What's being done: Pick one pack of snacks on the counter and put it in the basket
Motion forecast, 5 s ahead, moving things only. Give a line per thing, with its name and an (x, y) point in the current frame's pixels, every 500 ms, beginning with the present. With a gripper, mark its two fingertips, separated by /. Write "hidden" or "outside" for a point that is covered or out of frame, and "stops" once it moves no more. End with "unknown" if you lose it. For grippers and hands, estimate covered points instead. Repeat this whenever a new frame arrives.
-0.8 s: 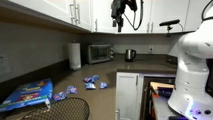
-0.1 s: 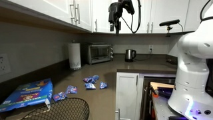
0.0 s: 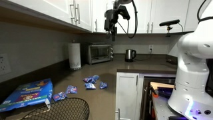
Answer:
blue snack pack: (92, 80) (92, 80) (92, 80) (92, 80) (92, 80) (91, 80) (91, 79) (90, 77) (86, 80) (81, 90) (77, 103)
gripper: (114, 41)/(108, 39) (102, 60)/(97, 63) (98, 69)/(93, 73) (96, 72)/(91, 76) (96, 78)/(91, 83) (94, 80)/(92, 83) (93, 80)/(92, 81) (92, 76)/(92, 78) (87, 80)/(87, 82) (83, 85)/(84, 88) (79, 91)/(80, 94)

